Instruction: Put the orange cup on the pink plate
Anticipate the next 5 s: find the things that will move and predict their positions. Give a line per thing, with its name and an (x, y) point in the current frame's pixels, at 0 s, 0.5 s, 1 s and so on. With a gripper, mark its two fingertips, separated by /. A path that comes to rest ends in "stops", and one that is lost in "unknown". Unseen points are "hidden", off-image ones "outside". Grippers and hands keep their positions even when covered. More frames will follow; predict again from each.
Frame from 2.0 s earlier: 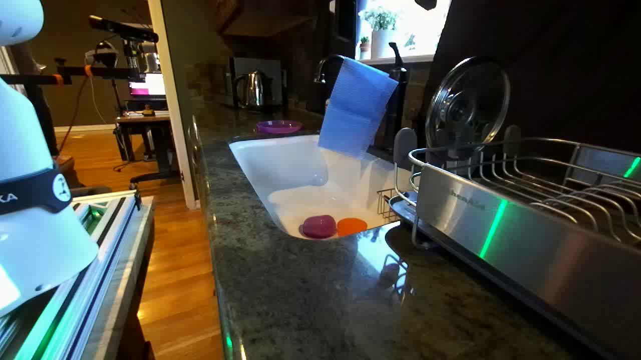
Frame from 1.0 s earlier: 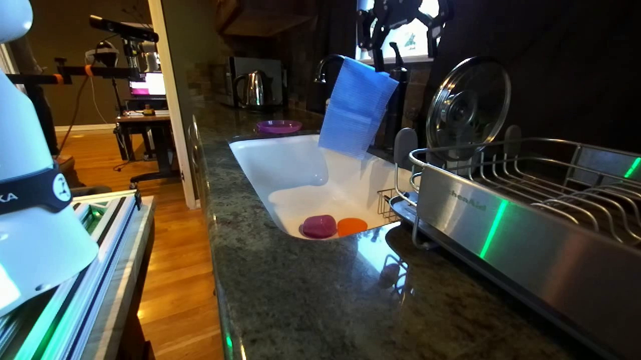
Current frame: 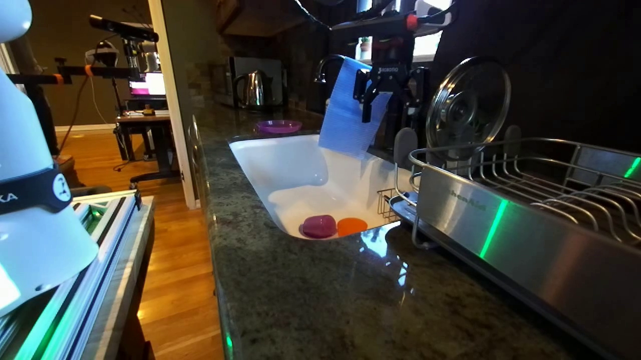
orange cup: (352, 235) (352, 235) (352, 235) (352, 235) (352, 235) (352, 235) (352, 235) (352, 235) (352, 235) (354, 236) (341, 218)
gripper: (405, 128)/(368, 124) (392, 154)/(364, 148) (398, 161)/(373, 153) (381, 173)/(359, 163) (360, 199)/(342, 185) (371, 221)/(352, 204) (376, 229)/(357, 212) (372, 241)/(355, 223) (368, 248)/(357, 234) (363, 243)/(362, 242) (356, 221)/(355, 221)

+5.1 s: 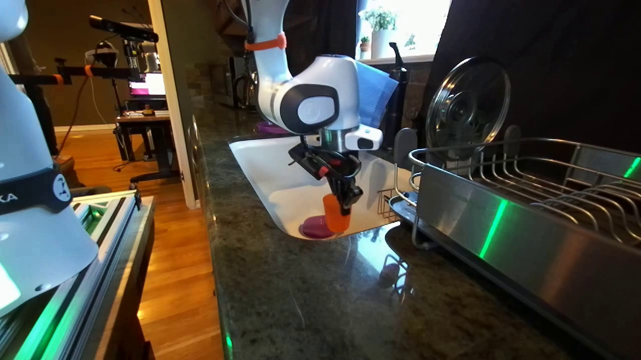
orange cup: (338, 213) (334, 201) (367, 154) (403, 104) (389, 58) (361, 12) (350, 12) (347, 21) (345, 17) (331, 10) (304, 35)
gripper: (346, 214)/(345, 213) (337, 202)/(337, 201) (407, 164)/(406, 163) (426, 91)/(425, 91) (393, 27)/(392, 28) outside outside (352, 6)/(351, 8) (353, 2)/(351, 3) outside (312, 27)/(311, 28)

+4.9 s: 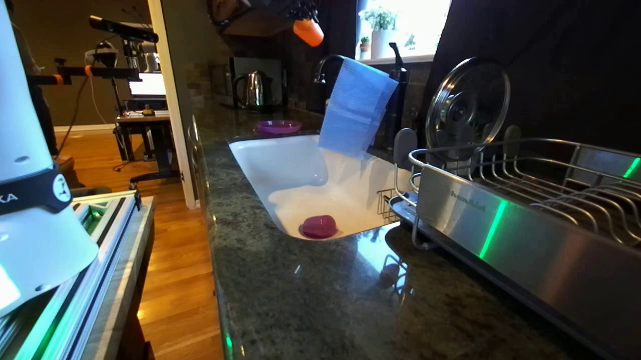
orange cup: (309, 31) (272, 65) (277, 64) (284, 67) (276, 75) (277, 92) (275, 106) (282, 106) (283, 108) (283, 111) (282, 113)
gripper: (316, 21)/(315, 22) (280, 59)/(278, 59) (286, 58)/(285, 58) (294, 62)/(293, 62) (287, 72)/(286, 72) (287, 92)/(286, 92) (283, 105)/(282, 105) (293, 102)/(292, 102) (294, 105)/(294, 104) (291, 108)/(290, 108) (287, 110)/(287, 110)

